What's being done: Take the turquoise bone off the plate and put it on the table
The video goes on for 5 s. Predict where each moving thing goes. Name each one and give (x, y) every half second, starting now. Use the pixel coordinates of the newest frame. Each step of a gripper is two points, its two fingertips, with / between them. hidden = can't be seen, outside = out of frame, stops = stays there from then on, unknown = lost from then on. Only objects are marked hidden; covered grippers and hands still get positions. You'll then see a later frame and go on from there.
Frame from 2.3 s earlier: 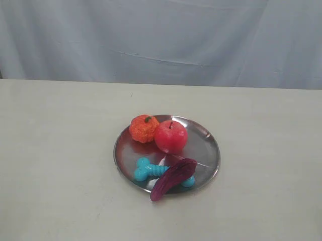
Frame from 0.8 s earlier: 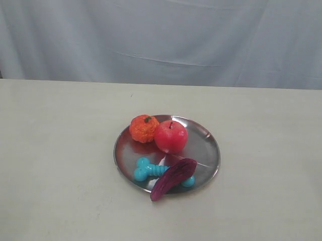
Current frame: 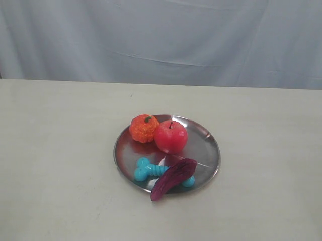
turquoise toy bone: (164, 172) (164, 172) (164, 172) (164, 172) (164, 172) (162, 172) (159, 173) (151, 167) (139, 158) (127, 150) (124, 148)
purple sweet potato: (173, 178) (173, 178) (173, 178) (173, 178) (173, 178) (171, 180) (167, 184) (165, 183) (161, 181) (158, 180) (157, 179)
red apple: (171, 137) (171, 137) (171, 137) (171, 137) (171, 137) (171, 137) (172, 137) (175, 133) (178, 126) (182, 119) (183, 117)
small orange pumpkin: (144, 129) (144, 129) (144, 129) (144, 129) (144, 129) (146, 127) (148, 126) (149, 125) stops
robot's right gripper: outside (220, 56)/(220, 56) (187, 106)/(187, 105) (161, 167)/(170, 142) (150, 174)/(158, 150) (146, 178)/(154, 155) (142, 178)/(150, 157) (130, 148)/(140, 127) (153, 45)/(153, 45) (134, 120)/(143, 101) (115, 156)/(125, 137)

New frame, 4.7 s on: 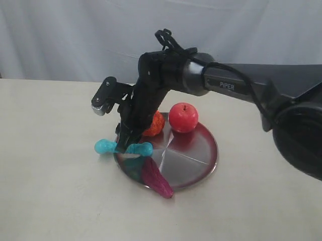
turquoise toy bone: (124, 148) (124, 147) (120, 134) (163, 76) (270, 67) (259, 132) (243, 147) (239, 150) stops
robot's right gripper: (124, 143)/(132, 128) (114, 155)/(124, 137) (113, 141)/(119, 131) (147, 52)/(160, 45) (254, 65)/(268, 61) (249, 126)/(262, 124) (232, 144)/(247, 143) (235, 116)/(252, 115) outside outside outside

